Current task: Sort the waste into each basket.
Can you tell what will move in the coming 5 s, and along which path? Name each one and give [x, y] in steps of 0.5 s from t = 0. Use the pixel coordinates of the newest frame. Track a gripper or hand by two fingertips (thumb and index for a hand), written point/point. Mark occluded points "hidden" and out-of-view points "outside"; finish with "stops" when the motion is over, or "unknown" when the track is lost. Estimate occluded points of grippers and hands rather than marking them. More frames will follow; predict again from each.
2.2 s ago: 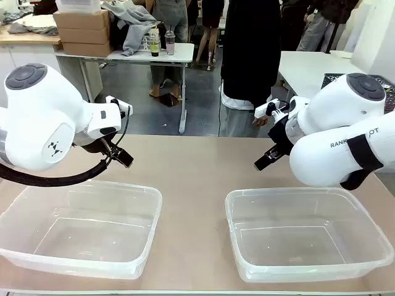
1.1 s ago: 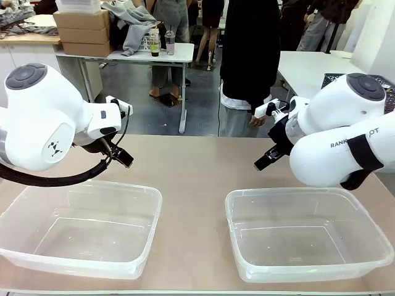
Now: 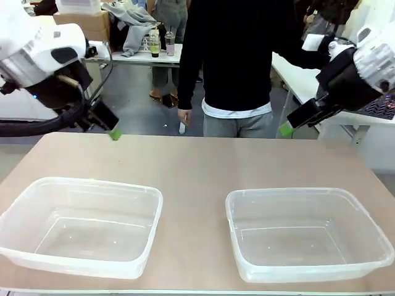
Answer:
dark gray perforated basket: [365, 96] [335, 125] [329, 147] [328, 154] stops
crushed red can: hidden [309, 113] [301, 130] [301, 137] [303, 139] [326, 132] hidden [321, 155] [326, 145] [331, 133] [325, 138]
crushed red can: hidden [326, 142] [309, 163] [305, 170] [305, 170] [316, 167] [317, 162] [316, 163] [319, 167] [322, 169] [323, 170]
crushed black and silver can: hidden [356, 131] [341, 157] [336, 166] [336, 166] [345, 166] [345, 166] [340, 167] [327, 161] [312, 152] [309, 151]
smooth clear plastic bottle: hidden [335, 118] [325, 139] [324, 150] [324, 150] [331, 151] [335, 151] [335, 151] [337, 151] stops
plastic bottle with blue cap and pink label: hidden [328, 129] [321, 148] [318, 157] [318, 157] [322, 157] stops
hand on the left: [189, 120]/[186, 126] [239, 113]/[239, 121] [224, 127]/[221, 133] outside outside [328, 154]/[322, 165] [313, 144]/[317, 155] [308, 145]/[318, 157] [304, 142]/[312, 151] [294, 132]/[302, 138] [298, 134]/[305, 140]
hand on the right: outside outside outside [340, 128]/[359, 131] [330, 138]/[329, 149] [324, 132]/[340, 140] [320, 130]/[336, 139] [325, 150]/[335, 154] [333, 147]/[343, 151] [337, 128]/[345, 138] [330, 134]/[337, 146]
robot's left gripper: [114, 138]/[87, 129] [89, 83]/[86, 102] [89, 77]/[89, 102] [47, 116]/[38, 123] outside outside outside [0, 182]/outside [19, 200]/outside [16, 214]/[5, 210] [20, 215]/[17, 214]
robot's right gripper: [309, 124]/[284, 132] [295, 105]/[290, 81] [293, 105]/[291, 74] [217, 128]/[204, 96] [170, 168]/[146, 147] [168, 187]/[136, 172] [180, 219]/[139, 218] [182, 231]/[141, 231] [173, 241]/[133, 237] [165, 251]/[148, 250] [156, 246]/[153, 246]

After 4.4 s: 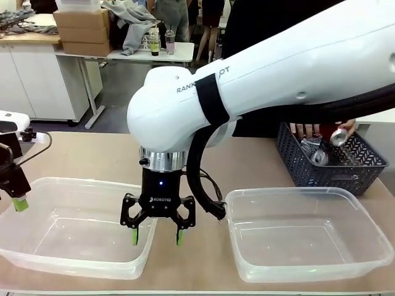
clear plastic bin: [80, 227] [81, 226] [81, 225] [84, 215] [100, 194] [113, 182] [156, 181] [207, 176] [217, 175] stops
crushed red can: [332, 132] [326, 137] [320, 142] [317, 138] [317, 132] [315, 131] [329, 125] [322, 132] [321, 132] [321, 132] [284, 96]
crushed red can: [322, 168] [323, 170] [324, 172] [324, 173] [325, 169] [329, 158] [341, 128] [335, 141] [328, 140] [321, 136] [318, 137]
hand on the left: [293, 132]/[301, 138] [297, 134]/[304, 139] [301, 136]/[307, 141] outside [311, 129]/[306, 141] [312, 137]/[309, 150] [330, 127]/[325, 137] [326, 127]/[322, 136] [323, 126]/[320, 135] [321, 126]/[318, 135] [285, 83]/[279, 95]
hand on the right: [339, 127]/[347, 137] [331, 133]/[339, 144] [324, 138]/[330, 151] [318, 142]/[328, 147] [318, 160]/[336, 168] [320, 154]/[343, 168] [330, 118]/[351, 133] [332, 136]/[345, 144] [329, 132]/[340, 138] [324, 122]/[335, 127] [326, 149]/[334, 147]
robot's left gripper: [18, 211]/outside [22, 214]/[11, 211] [22, 215]/[19, 214] [23, 205]/[20, 205] [44, 174]/[41, 174] [46, 179]/[44, 180] [91, 171]/[88, 172] [140, 166]/[137, 167] stops
robot's right gripper: [172, 247]/[142, 246] [163, 248]/[146, 248] [157, 241]/[154, 241] [158, 236]/[156, 236] [197, 195]/[195, 196] [199, 191]/[197, 191] [238, 190]/[236, 190] [294, 182]/[292, 182] stops

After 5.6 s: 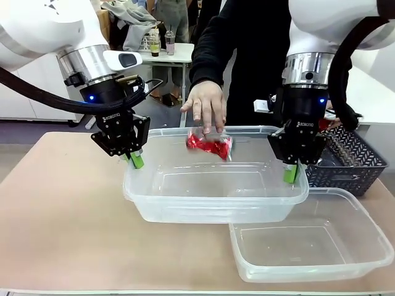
clear plastic bin: [215, 175] [215, 175] [215, 175] [215, 175] [215, 175] [215, 175] [215, 175] [215, 174] [214, 173] [204, 154] [199, 145]
crushed red can: [209, 145] [203, 203] [200, 206] [198, 206] [194, 207] [194, 207] [194, 207] [194, 206] [194, 205] [186, 180] [183, 168]
crushed red can: [321, 123] hidden [208, 110] [197, 164] [177, 178] [176, 178] [174, 186] [174, 185] [173, 184] [169, 161] [168, 149]
crushed black and silver can: [312, 157] [312, 157] [313, 155] [315, 151] hidden [206, 105] [210, 175] [210, 174] [209, 173] [200, 153] [196, 143]
hand on the left: [182, 110]/[197, 122] [245, 74]/[245, 90] [186, 87]/[192, 100] [207, 97]/[217, 104] [283, 77]/[281, 91] [186, 100]/[192, 107] [209, 104]/[203, 117] [194, 115]/[191, 126] [193, 121]/[185, 128] [157, 106]/[171, 133] [156, 111]/[168, 136]
hand on the right: [321, 118]/[330, 128] [317, 123]/[328, 129] [321, 150]/[331, 159] [319, 136]/[327, 152] outside [332, 103]/[340, 111] [333, 102]/[341, 110] outside [263, 96]/[252, 121] [247, 106]/[238, 133] [235, 109]/[222, 137]
robot's left gripper: [140, 167]/[137, 168] [140, 167]/[137, 168] [140, 167]/[137, 168] [140, 167]/[137, 168] [140, 167]/[137, 168] [140, 167]/[137, 168] [140, 167]/[137, 168] [140, 167]/[137, 168] [140, 165]/[137, 166] [141, 139]/[139, 140] [142, 137]/[140, 138]
robot's right gripper: [292, 182]/[290, 182] [292, 182]/[290, 182] [292, 182]/[290, 182] [292, 182]/[290, 182] [292, 182]/[290, 182] [292, 182]/[290, 182] [292, 182]/[290, 182] [292, 182]/[290, 182] [288, 179]/[286, 179] [260, 154]/[259, 154] [257, 150]/[255, 149]

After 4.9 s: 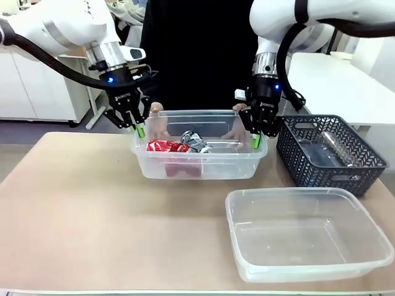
clear plastic bin: [199, 144] [199, 146] [198, 145] [197, 139] [200, 134] [201, 136] [200, 136] [202, 131] [192, 119] [139, 117] [71, 133]
crushed red can: [183, 168] [183, 169] [183, 168] [181, 161] [185, 156] [185, 158] [186, 158] [187, 153] [177, 137] [132, 123] [77, 126]
crushed red can: [168, 149] [167, 149] [167, 148] [167, 142] [170, 138] [171, 139] [171, 139] [173, 135] [167, 122] [136, 113] [94, 123]
crushed black and silver can: [196, 143] [195, 144] [195, 143] [195, 138] [197, 133] [197, 135] [197, 135] [198, 130] [191, 119] [148, 116] [86, 134]
hand on the left: [156, 111]/[168, 136] [155, 111]/[169, 136] [155, 110]/[169, 135] [157, 105]/[172, 133] [160, 101]/[175, 129] [160, 102]/[175, 130] [160, 102]/[175, 130] [162, 99]/[176, 126] [150, 93]/[162, 116] [128, 90]/[142, 110] outside
hand on the right: [235, 109]/[222, 137] [235, 110]/[222, 138] [235, 109]/[222, 137] [235, 105]/[222, 132] [235, 102]/[223, 128] [235, 103]/[223, 129] [235, 104]/[222, 129] [235, 99]/[223, 125] [228, 91]/[217, 117] [222, 87]/[212, 113] outside
robot's left gripper: [143, 137]/[140, 138] [143, 137]/[140, 138] [150, 133]/[130, 139] [152, 121]/[124, 130] [148, 108]/[120, 119] [148, 108]/[120, 119] [149, 107]/[121, 118] [124, 86]/[93, 100] [85, 120]/[57, 125] [137, 136]/[100, 143] [267, 270]/[215, 268]
robot's right gripper: [256, 149]/[255, 149] [257, 150]/[256, 150] [266, 149]/[247, 147] [265, 123]/[240, 116] [272, 121]/[246, 115] [275, 123]/[248, 117] [275, 123]/[248, 117] [348, 107]/[321, 101] outside outside/[389, 163] outside/[390, 203]

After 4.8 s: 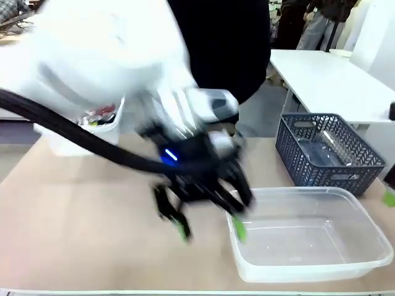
clear plastic bin: [80, 123] [57, 147] [52, 152] stops
clear plastic bin: [305, 234] [305, 234] [305, 234] [305, 234] [305, 234] [305, 234] [305, 234] [305, 235] [304, 235] [303, 230] [274, 207]
crushed red can: [88, 118] [60, 138] [54, 142] stops
crushed red can: [105, 112] [79, 139] [73, 145] stops
crushed black and silver can: [96, 122] [73, 151] [68, 157] stops
smooth clear plastic bottle: [339, 151] [339, 151] [339, 151] [339, 151] [339, 151] [338, 146] [334, 126] [335, 137] [336, 149] stops
hand on the left: outside outside outside outside [210, 119]/[200, 127] [320, 139]/[309, 152] [326, 130]/[320, 145] [326, 135]/[320, 146] [326, 141]/[320, 148] [321, 133]/[314, 142] [318, 126]/[310, 138]
hand on the right: outside [246, 130]/[249, 136] outside [253, 134]/[257, 139] [281, 107]/[281, 112] [326, 131]/[339, 134] [337, 110]/[344, 119] [341, 122]/[349, 129] [345, 134]/[354, 139] [334, 138]/[345, 144] [325, 139]/[338, 147]
robot's left gripper: [239, 234]/[190, 235] [263, 253]/[211, 253] [261, 253]/[214, 250] [252, 233]/[212, 234] [247, 239]/[208, 237] [247, 237]/[209, 236] [233, 239]/[219, 239] [227, 238]/[225, 238] [231, 236]/[229, 236] [230, 230]/[229, 230] [185, 199]/[183, 199]
robot's right gripper: outside/[388, 204] outside/[389, 203] outside/[372, 211] [390, 206]/[360, 207] [365, 202]/[337, 206] [354, 212]/[328, 218] [365, 213]/[339, 215] [368, 215]/[352, 216] [360, 218]/[355, 218] [377, 223]/[375, 223] [343, 187]/[341, 187]

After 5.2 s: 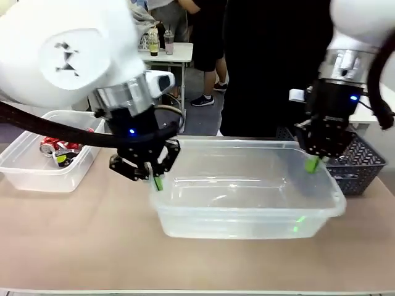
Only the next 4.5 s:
clear plastic bin: [246, 188] [226, 176] stops
smooth clear plastic bottle: [336, 151] [338, 151] [335, 146] [331, 141] [281, 130] [219, 118] [216, 135] [212, 152] [209, 168] [209, 168]
plastic bottle with blue cap and pink label: [318, 155] [319, 158] [319, 158] [319, 156] [320, 154] [322, 152] [288, 148] [254, 143] [221, 138] [209, 199]
small crumpled clear plastic bottle: [316, 159] [316, 159] [316, 159] [316, 159] [316, 159] [316, 159] [316, 159] [316, 159] [316, 159] [320, 150]
hand on the left: outside [323, 151]/[318, 158] [320, 137]/[315, 145] [317, 119]/[312, 130] [272, 104]/[262, 115] [217, 88]/[199, 100] [213, 103]/[204, 113] [208, 117]/[209, 126] [203, 131]/[214, 139] [225, 105]/[223, 116]
hand on the right: outside [330, 148]/[344, 151] [332, 139]/[342, 144] [336, 129]/[340, 135] [330, 133]/[338, 143] [322, 141]/[335, 155] [318, 144]/[332, 159] [314, 148]/[329, 162] [310, 151]/[325, 166] [315, 144]/[325, 153]
robot's left gripper: [162, 189]/[161, 190] [147, 176]/[145, 177] [159, 174]/[157, 174] stops
robot's right gripper: [314, 173]/[312, 173] [282, 160]/[280, 160] [286, 159]/[284, 159] stops

